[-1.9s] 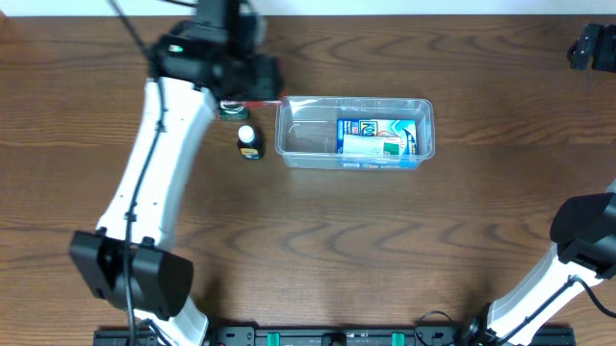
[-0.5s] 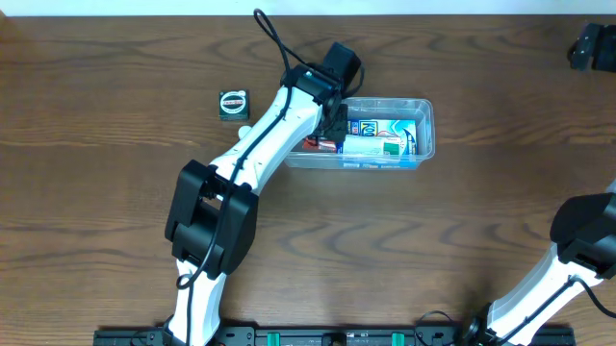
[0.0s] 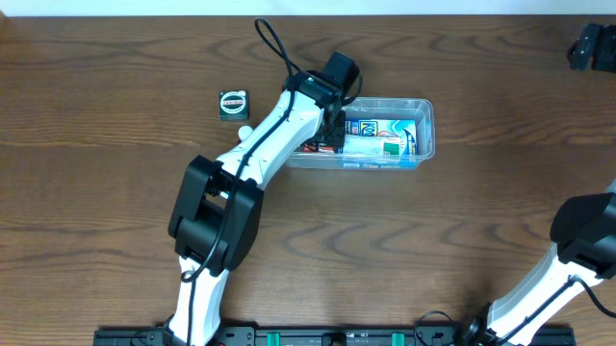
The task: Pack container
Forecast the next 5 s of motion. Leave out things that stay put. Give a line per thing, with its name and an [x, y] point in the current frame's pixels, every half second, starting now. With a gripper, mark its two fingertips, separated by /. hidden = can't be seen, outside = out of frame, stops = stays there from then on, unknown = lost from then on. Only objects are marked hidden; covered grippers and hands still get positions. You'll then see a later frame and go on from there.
robot's left gripper: [310, 135]/[335, 140] [310, 140]/[334, 145] [308, 139]/[337, 145] [307, 139]/[338, 145] [306, 129]/[338, 136] [274, 84]/[316, 91] [193, 74]/[235, 72] [206, 89]/[244, 87] [213, 97]/[249, 96] [218, 105]/[250, 104] [221, 108]/[246, 107]

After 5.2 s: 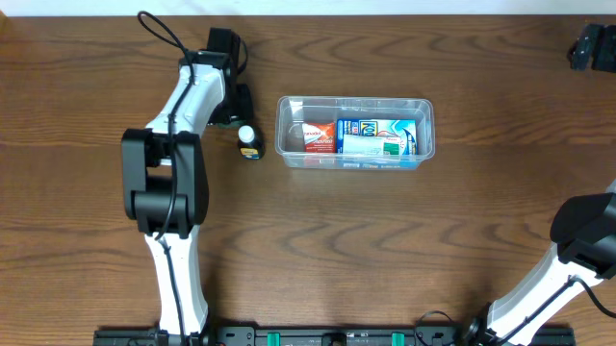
dark green box with white round logo: [232, 111] hidden hidden [313, 124] [321, 130] [322, 134] stops
robot's left gripper: [219, 111]/[244, 111] [215, 92]/[246, 91] [279, 113]/[309, 115] [306, 125]/[334, 127] [309, 134]/[335, 135] [310, 134]/[336, 135] [308, 134]/[339, 135] [308, 134]/[342, 136] [285, 99]/[330, 106] [217, 113]/[263, 116] [220, 130]/[260, 131]

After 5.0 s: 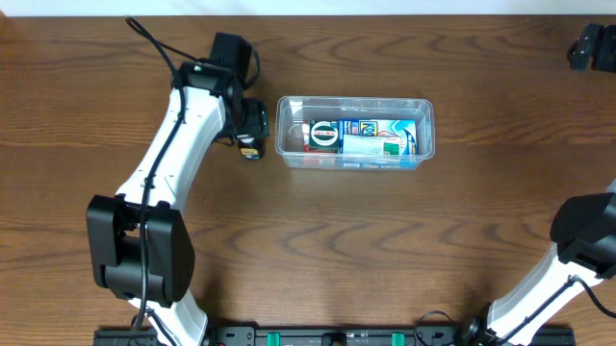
small dark bottle with white cap: [249, 143] [249, 143] [249, 143] [249, 143] [249, 143] [248, 142] [247, 141] [248, 140] [249, 143] [255, 131] hidden
robot's left gripper: [220, 130]/[260, 131] [223, 130]/[261, 131] [232, 130]/[263, 131] [221, 140]/[250, 138] [212, 116]/[244, 116] [224, 140]/[252, 140] [231, 130]/[259, 131] [241, 128]/[256, 128] [242, 130]/[254, 131] [250, 112]/[261, 115] [255, 100]/[266, 107]

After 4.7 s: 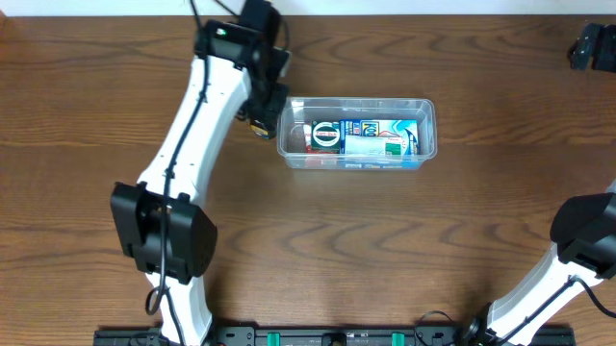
robot's left gripper: [259, 108]/[270, 115] [250, 95]/[261, 103] [293, 103]/[301, 115] [298, 104]/[304, 116] [300, 110]/[304, 122] [302, 119]/[305, 130] [302, 123]/[305, 135] [299, 122]/[303, 133] [301, 130]/[304, 141] [297, 118]/[309, 152] [287, 105]/[307, 146]

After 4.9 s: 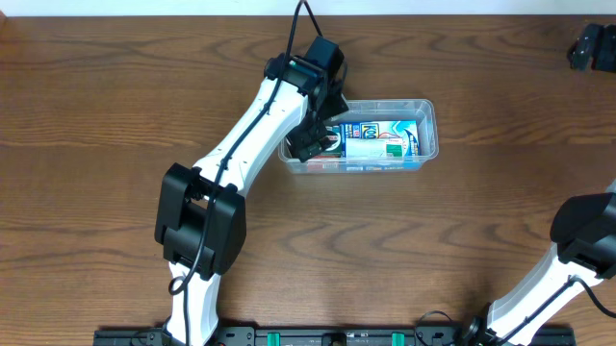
robot's left gripper: [291, 111]/[308, 152] [257, 63]/[303, 103] [179, 72]/[255, 109] [128, 191]/[203, 229] [47, 303]/[145, 317] [62, 247]/[155, 251] [98, 193]/[175, 192] [128, 178]/[194, 176] [138, 184]/[197, 179] [141, 199]/[195, 190] [141, 200]/[195, 191]

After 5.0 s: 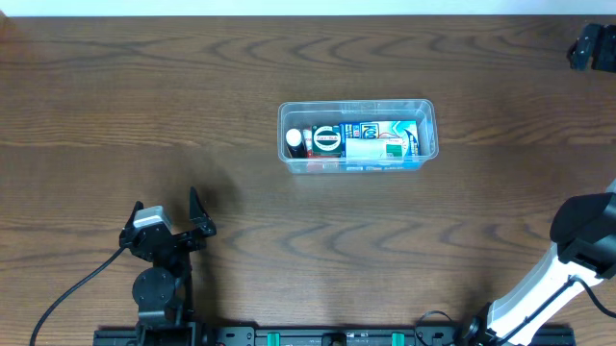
robot's right gripper: [572, 51]/outside [572, 51]/outside [571, 50]/outside [507, 33]/[578, 21] [475, 87]/[551, 59] [442, 154]/[507, 125] [422, 197]/[476, 171] [418, 207]/[468, 183] [431, 201]/[482, 187] [436, 199]/[488, 187] [436, 199]/[488, 187]

